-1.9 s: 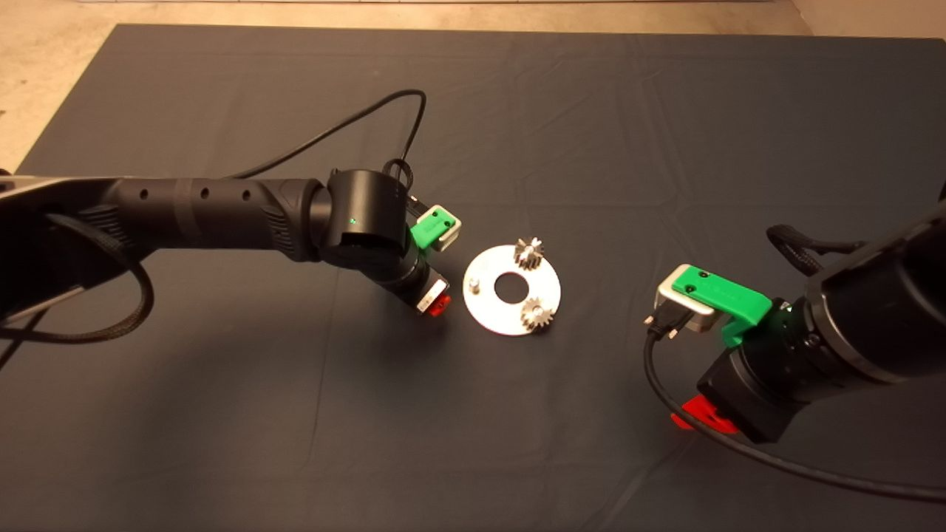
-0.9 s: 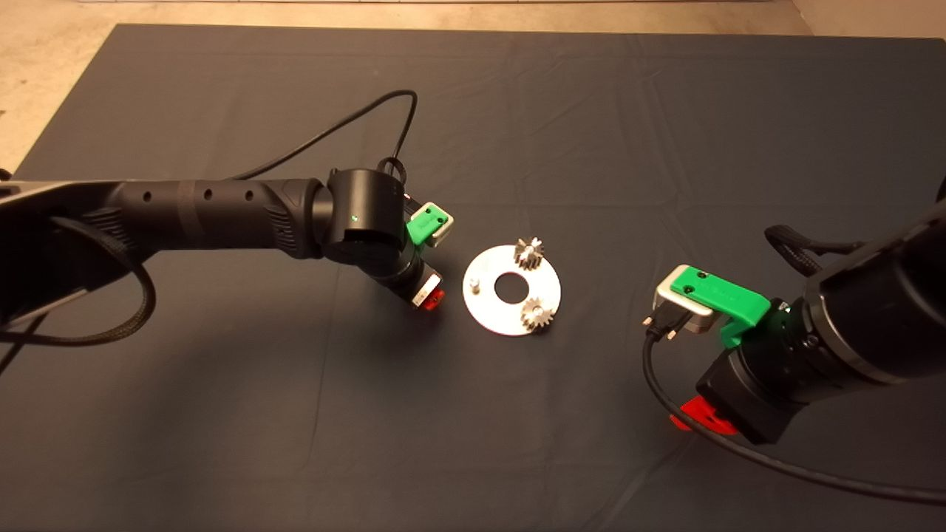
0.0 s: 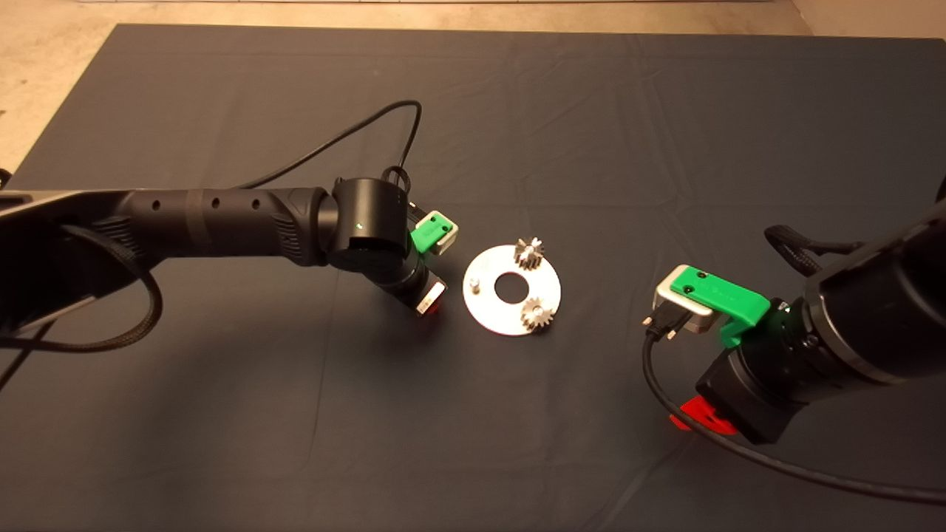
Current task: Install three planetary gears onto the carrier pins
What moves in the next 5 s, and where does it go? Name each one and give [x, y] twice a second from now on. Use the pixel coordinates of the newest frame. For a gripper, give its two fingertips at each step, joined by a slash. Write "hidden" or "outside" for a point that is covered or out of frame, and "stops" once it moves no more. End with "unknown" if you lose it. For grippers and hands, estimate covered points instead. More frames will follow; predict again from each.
robot's left gripper: [395, 275]/[432, 303] [400, 277]/[430, 300] [401, 279]/[428, 298] [406, 279]/[427, 295] [406, 276]/[425, 290] [406, 277]/[423, 289] [421, 263]/[436, 275] [451, 257]/[467, 270] [472, 262]/[488, 275] stops

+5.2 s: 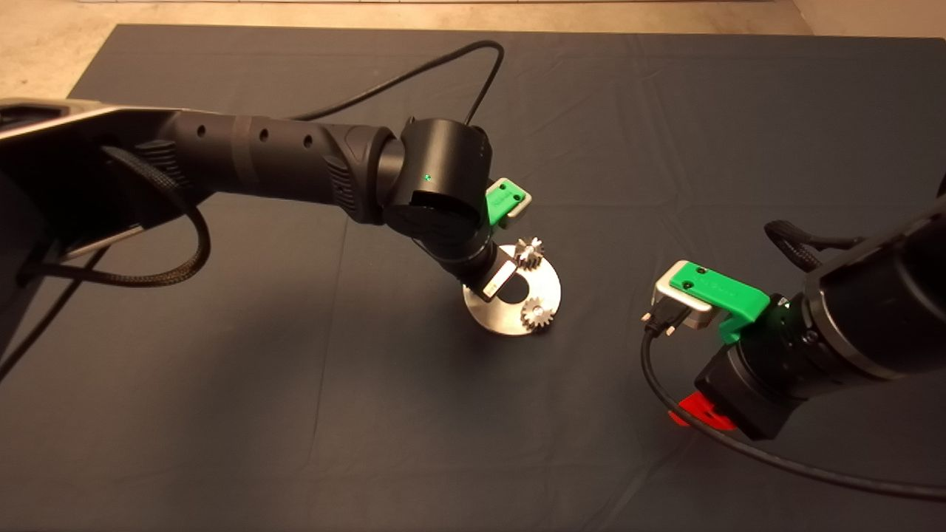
robot's left gripper: [466, 266]/[483, 278] [462, 282]/[479, 293] [462, 278]/[477, 289] [466, 273]/[482, 284] [480, 276]/[496, 287] stops

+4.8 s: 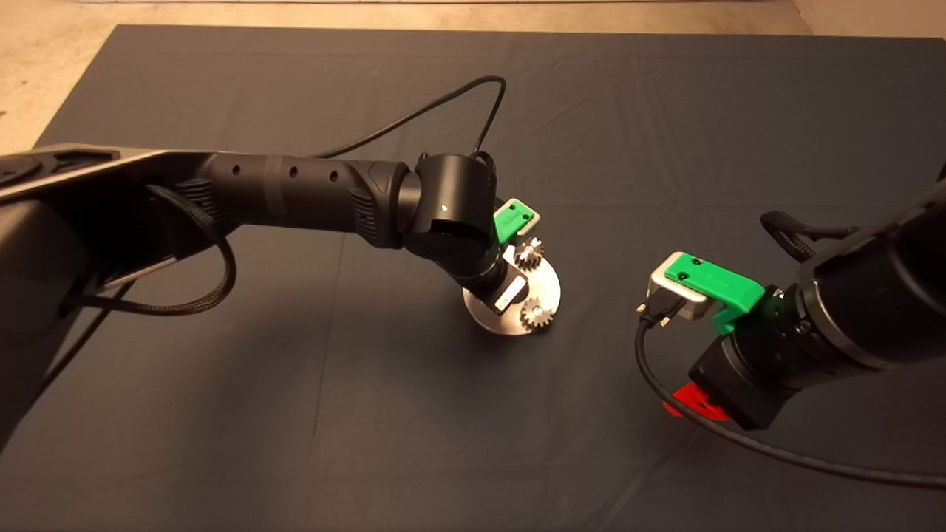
robot's left gripper: [479, 281]/[494, 292] [489, 285]/[505, 297] [492, 271]/[508, 283] [473, 265]/[488, 277] [465, 263]/[480, 275] [468, 264]/[483, 276] [468, 265]/[483, 276] [468, 266]/[483, 277] [468, 273]/[483, 284] [469, 279]/[484, 290] [477, 282]/[492, 293]

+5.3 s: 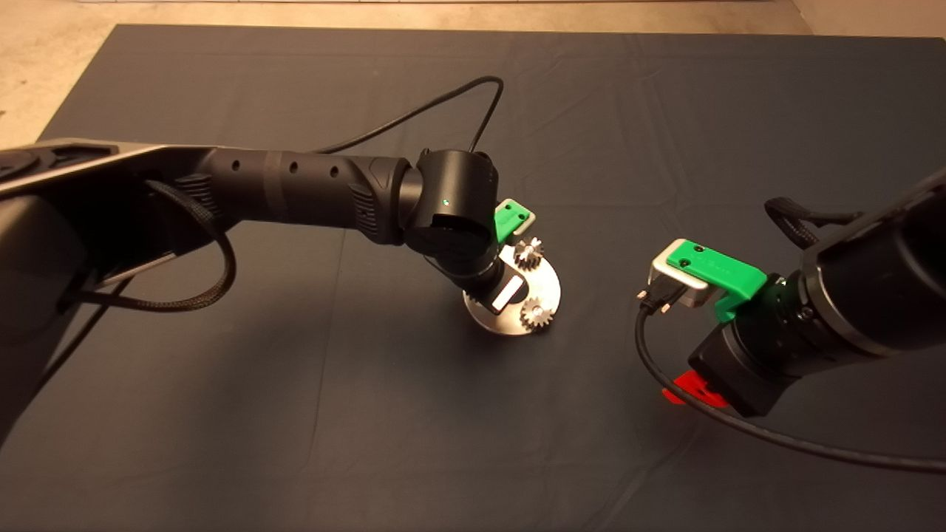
robot's left gripper: [475, 282]/[491, 292] [468, 279]/[482, 289] [471, 276]/[486, 286] [471, 275]/[487, 285] [473, 276]/[488, 286] [474, 282]/[489, 292] [480, 291]/[495, 301] [479, 291]/[495, 301] [477, 289]/[498, 302] [465, 279]/[494, 297] [450, 278]/[482, 303]

